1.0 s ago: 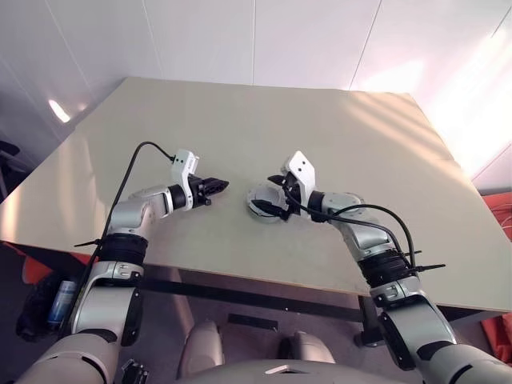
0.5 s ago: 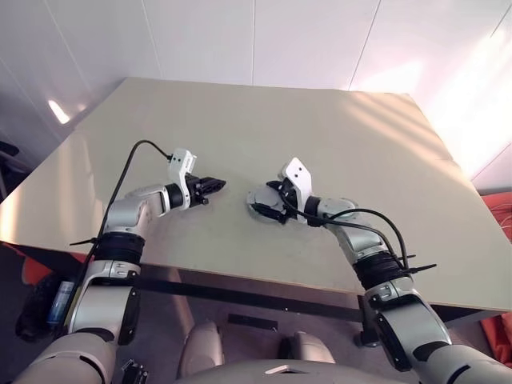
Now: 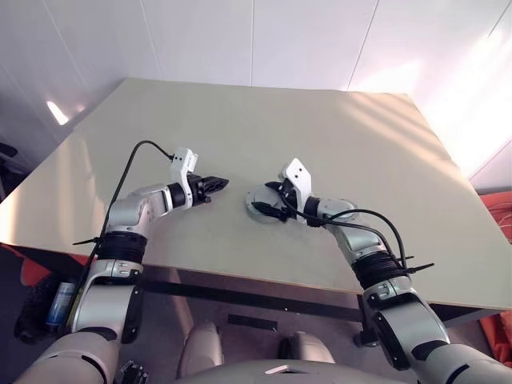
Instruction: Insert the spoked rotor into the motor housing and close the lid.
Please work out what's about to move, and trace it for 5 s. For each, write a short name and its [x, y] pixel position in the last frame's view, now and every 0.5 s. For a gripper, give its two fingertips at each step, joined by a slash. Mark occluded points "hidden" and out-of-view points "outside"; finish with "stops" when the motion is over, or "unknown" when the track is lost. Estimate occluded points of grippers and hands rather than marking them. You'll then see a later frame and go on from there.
gray round motor housing with lid: [266, 204] [266, 205] [266, 206] [267, 207] [267, 208] [267, 209] [266, 208] [264, 205] [263, 203] [264, 181] [251, 167]
left gripper: [229, 181]/[227, 180] [246, 187]/[244, 187] [263, 193]/[261, 195] [270, 195]/[267, 197] [271, 193]/[268, 196] [270, 192]/[267, 195] [263, 190]/[260, 193] [256, 188]/[253, 192] [251, 187]/[248, 190] [230, 167]/[227, 170] [207, 154]/[204, 167]
right gripper: [251, 203]/[265, 184] [252, 205]/[265, 185] [252, 207]/[265, 186] [263, 198]/[281, 177] [292, 174]/[311, 159] [294, 196]/[310, 201] [272, 200]/[287, 215] [256, 194]/[271, 213] [257, 196]/[270, 210] [261, 174]/[270, 189] [250, 158]/[259, 176]

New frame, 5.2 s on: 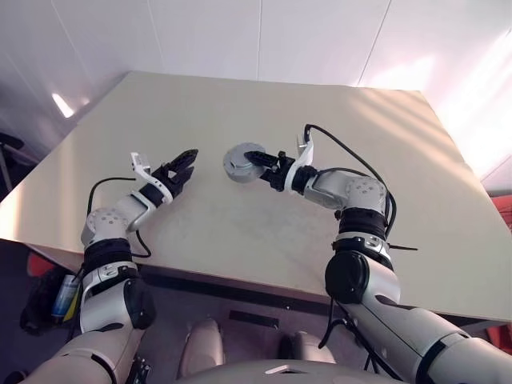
gray round motor housing with lid: [245, 162] [239, 160] [235, 158] [231, 158] [201, 161] [143, 175] [137, 179] [105, 194] [116, 187] [128, 180] [126, 181]
left gripper: [198, 150]/[194, 167] [216, 146]/[213, 170] [232, 145]/[226, 171] [226, 144]/[220, 167] [197, 148]/[193, 167] [136, 161]/[138, 180] [128, 158]/[133, 183] [94, 177]/[102, 196] [162, 161]/[156, 165] [230, 145]/[210, 134] [254, 187]/[234, 171]
right gripper: [244, 154]/[253, 172] [238, 151]/[248, 170] [233, 150]/[244, 169] [236, 148]/[248, 167] [254, 144]/[267, 160] [262, 148]/[275, 164] [261, 148]/[275, 164] [259, 150]/[273, 165] [271, 165]/[286, 164] [282, 181]/[299, 162] [303, 203]/[317, 182]

